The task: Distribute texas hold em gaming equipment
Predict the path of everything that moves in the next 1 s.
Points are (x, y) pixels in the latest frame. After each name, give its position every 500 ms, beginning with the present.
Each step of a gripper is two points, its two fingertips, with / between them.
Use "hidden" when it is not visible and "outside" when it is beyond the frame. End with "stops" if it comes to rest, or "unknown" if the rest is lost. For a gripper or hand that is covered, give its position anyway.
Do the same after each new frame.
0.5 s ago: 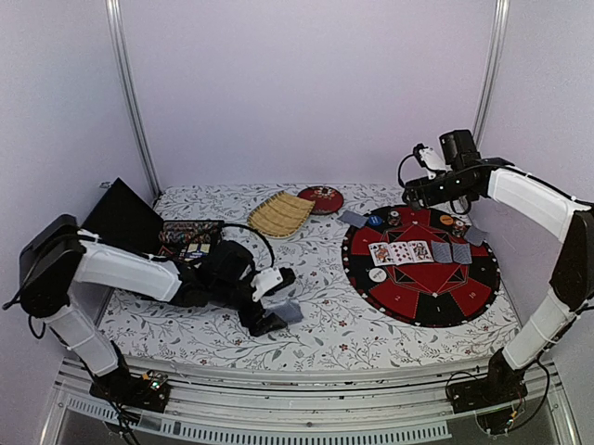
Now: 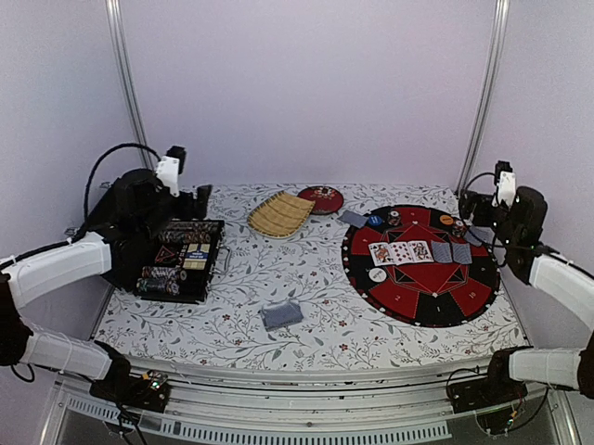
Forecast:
robot's left gripper: (179, 181)/(213, 189) (136, 236)/(170, 235) (134, 228)/(166, 228)
robot's right gripper: (460, 191)/(491, 194) (477, 230)/(507, 237) (455, 236)/(483, 236)

